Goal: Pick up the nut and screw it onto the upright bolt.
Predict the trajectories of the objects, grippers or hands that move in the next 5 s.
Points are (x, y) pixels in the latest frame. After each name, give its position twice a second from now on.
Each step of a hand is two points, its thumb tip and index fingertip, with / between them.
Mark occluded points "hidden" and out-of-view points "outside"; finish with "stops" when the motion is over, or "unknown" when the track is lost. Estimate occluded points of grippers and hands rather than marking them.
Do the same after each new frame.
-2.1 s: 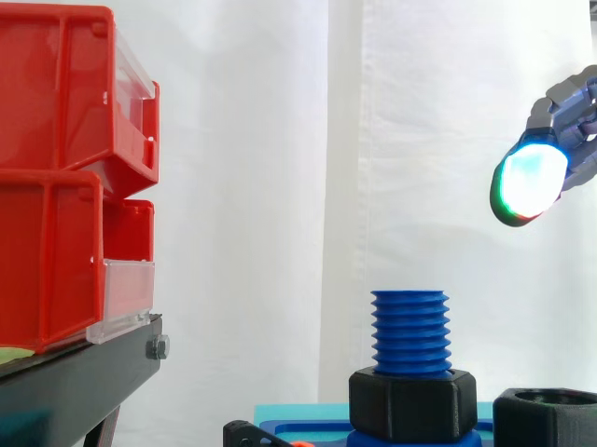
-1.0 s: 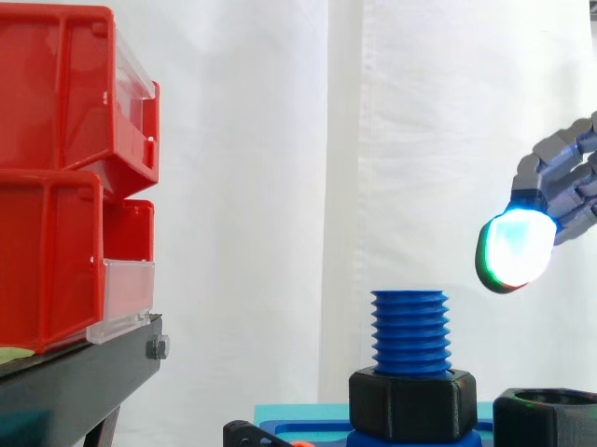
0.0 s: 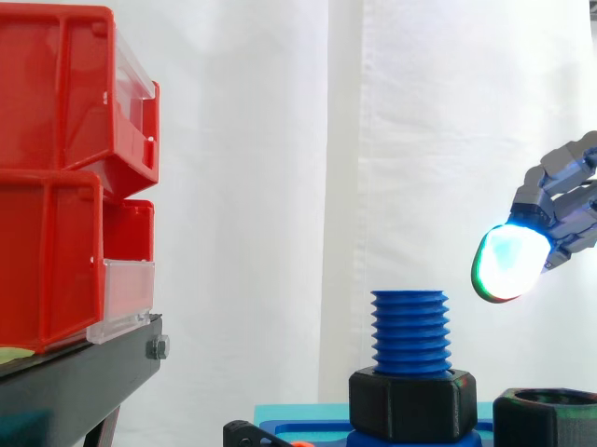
black hex nut: (556, 425) (556, 425) (556, 425) (556, 425) (556, 425) (556, 425) (556, 425) (553, 417) (547, 399) (545, 334) (530, 242)
five-fingered robot hand: (595, 251)/(496, 289) (595, 282)/(502, 313) (595, 346)/(503, 364) (595, 378)/(503, 386) (595, 385)/(503, 391) (595, 401)/(510, 400) (595, 417)/(514, 414) (595, 411)/(515, 410) (595, 394)/(514, 395) (595, 315)/(515, 354) (574, 207)/(501, 287)

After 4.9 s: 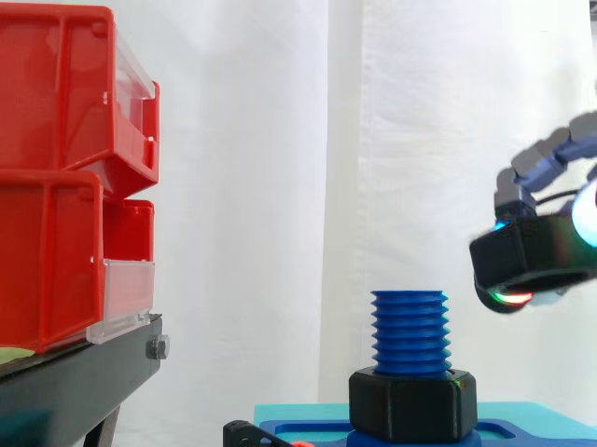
black hex nut: (534, 254) (510, 191) (424, 83) (411, 120) (406, 162) (401, 189) (401, 220) (405, 239) (404, 243) (404, 253) (406, 263)
five-fingered robot hand: (580, 222)/(506, 296) (547, 149)/(479, 250) (475, 33)/(386, 168) (471, 67)/(362, 210) (459, 121)/(363, 235) (450, 158)/(361, 248) (453, 191)/(357, 270) (457, 216)/(358, 287) (457, 221)/(356, 289) (458, 234)/(356, 299) (459, 245)/(357, 307)

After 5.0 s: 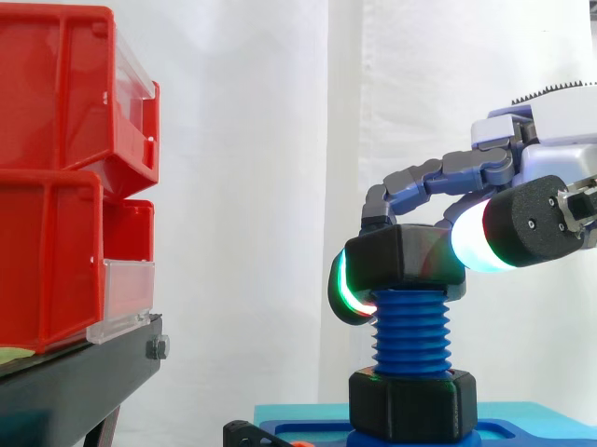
black hex nut: (406, 264) (407, 261) (410, 265) (411, 269) (410, 268) (409, 267) (409, 267) (409, 270) (409, 272) stops
five-fingered robot hand: (459, 245)/(357, 307) (462, 243)/(357, 307) (467, 246)/(357, 309) (470, 252)/(359, 314) (468, 252)/(361, 318) (467, 252)/(362, 320) (468, 255)/(363, 322) (471, 274)/(367, 335) (475, 293)/(370, 349) (481, 311)/(357, 349) (492, 307)/(338, 338)

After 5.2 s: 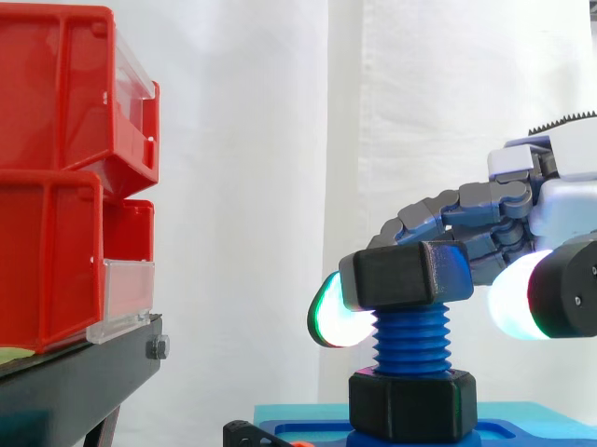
five-fingered robot hand: (495, 302)/(332, 333) (467, 197)/(323, 276) (463, 178)/(335, 276) (461, 167)/(347, 276) (458, 166)/(357, 280) (457, 172)/(373, 288) (456, 179)/(384, 290) (460, 191)/(407, 294) (486, 188)/(460, 292) (499, 60)/(414, 206) (439, 8)/(334, 150)

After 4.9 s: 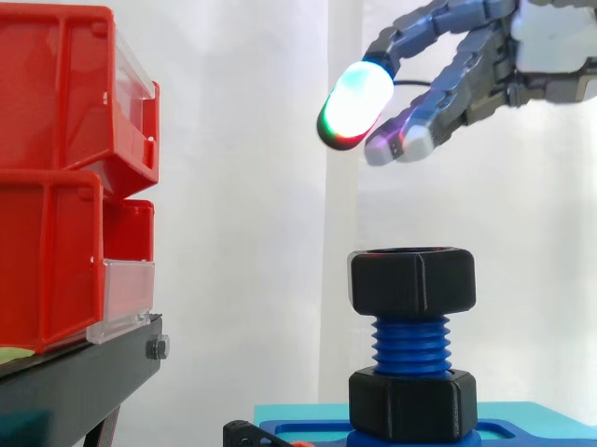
five-fingered robot hand: (448, 0)/(342, 136) (403, 39)/(298, 204) (417, 68)/(309, 230) (432, 97)/(319, 255) (446, 126)/(329, 281) (451, 129)/(343, 289) (454, 142)/(354, 293) (457, 161)/(380, 297) (464, 171)/(448, 289) (467, 117)/(426, 232) (425, 62)/(328, 188)

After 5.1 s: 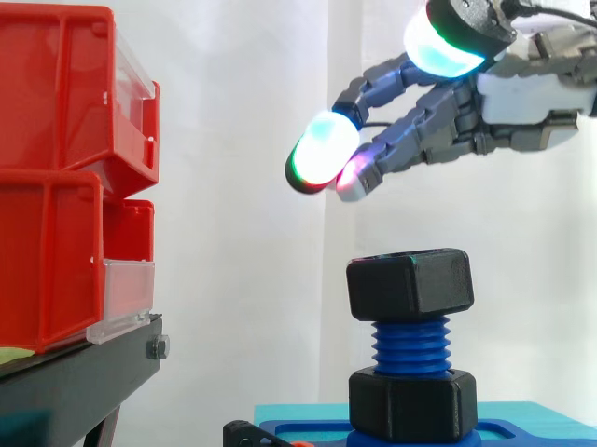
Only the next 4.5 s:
five-fingered robot hand: (417, 51)/(309, 180) (435, 90)/(317, 223) (452, 132)/(329, 268) (461, 166)/(358, 304) (471, 160)/(397, 302) (475, 134)/(400, 265) (459, 104)/(340, 232) (467, 116)/(329, 239) (475, 127)/(318, 246) (483, 137)/(311, 255)

